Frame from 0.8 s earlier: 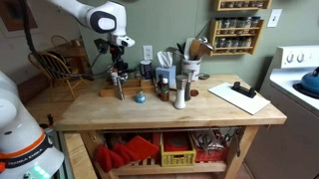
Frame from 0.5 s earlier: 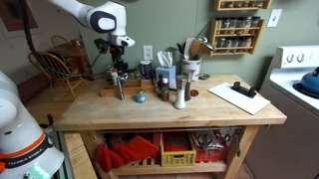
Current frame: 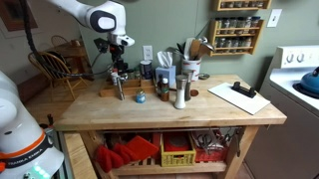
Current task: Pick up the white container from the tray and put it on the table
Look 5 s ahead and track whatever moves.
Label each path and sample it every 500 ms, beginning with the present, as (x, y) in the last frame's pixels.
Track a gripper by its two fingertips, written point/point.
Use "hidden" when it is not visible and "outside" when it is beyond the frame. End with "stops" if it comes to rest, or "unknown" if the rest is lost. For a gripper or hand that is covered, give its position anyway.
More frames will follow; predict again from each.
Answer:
white cylindrical container: (115, 79) (115, 79) (115, 79) (115, 79) (115, 79) (115, 79) (115, 79) (114, 73) (119, 67) (131, 63) (140, 72)
gripper: (120, 75)/(116, 69) (115, 70)/(111, 65) (116, 73)/(113, 69) (115, 74)/(108, 70) (118, 74)/(110, 71) (118, 76)/(111, 73) (117, 76)/(112, 74) (115, 71)/(110, 69) (115, 54)/(111, 52) (130, 56)/(128, 54) (140, 67)/(139, 64)

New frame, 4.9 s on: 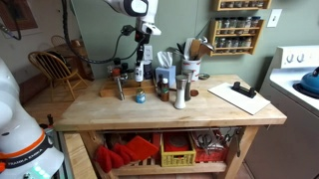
white cylindrical container: (139, 72) (145, 76) (149, 81) (152, 85) (155, 90) (157, 93) (159, 97) stops
gripper: (138, 66)/(138, 63) (144, 72)/(145, 68) (145, 72)/(145, 68) (149, 75)/(150, 71) (153, 85)/(155, 81) (157, 95)/(158, 89) (157, 95)/(159, 90) (158, 94)/(159, 88) (159, 93)/(160, 85) (157, 90)/(155, 81) (152, 81)/(145, 73)

